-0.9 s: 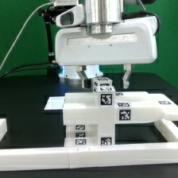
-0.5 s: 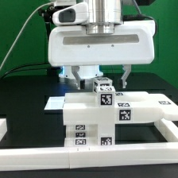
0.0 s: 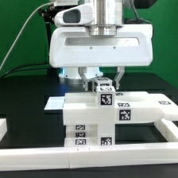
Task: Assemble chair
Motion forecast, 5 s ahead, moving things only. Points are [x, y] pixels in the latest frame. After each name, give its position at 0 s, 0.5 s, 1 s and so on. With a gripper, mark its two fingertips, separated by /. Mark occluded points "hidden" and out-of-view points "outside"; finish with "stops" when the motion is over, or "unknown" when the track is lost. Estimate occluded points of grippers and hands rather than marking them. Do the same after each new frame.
white cube nut with markers: [102, 86] [102, 86] [102, 86] [102, 86] [103, 86] [103, 86] [106, 86] [109, 86] [99, 86] [102, 86] [103, 86]
gripper: [89, 90]/[113, 89] [96, 90]/[109, 90] [96, 90]/[107, 90] [97, 89]/[106, 90] [89, 89]/[120, 89] [90, 90]/[122, 89] [95, 91]/[120, 89] [101, 90]/[114, 90] [92, 91]/[105, 91] [98, 90]/[108, 91] [103, 90]/[110, 91]

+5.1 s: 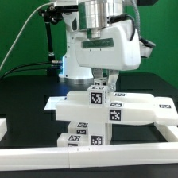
white chair assembly: [109, 115] [109, 116] [109, 116] [109, 116] [109, 116] [105, 116] [101, 114] [101, 115] stops
gripper: [102, 90]/[108, 91] [100, 89]/[113, 92] [87, 90]/[117, 90] [88, 91]/[120, 90] [93, 91]/[115, 90] [97, 90]/[109, 91] [99, 90]/[108, 91] [97, 90]/[113, 91] [98, 80]/[122, 81] [100, 60]/[124, 57] [100, 61]/[124, 58]

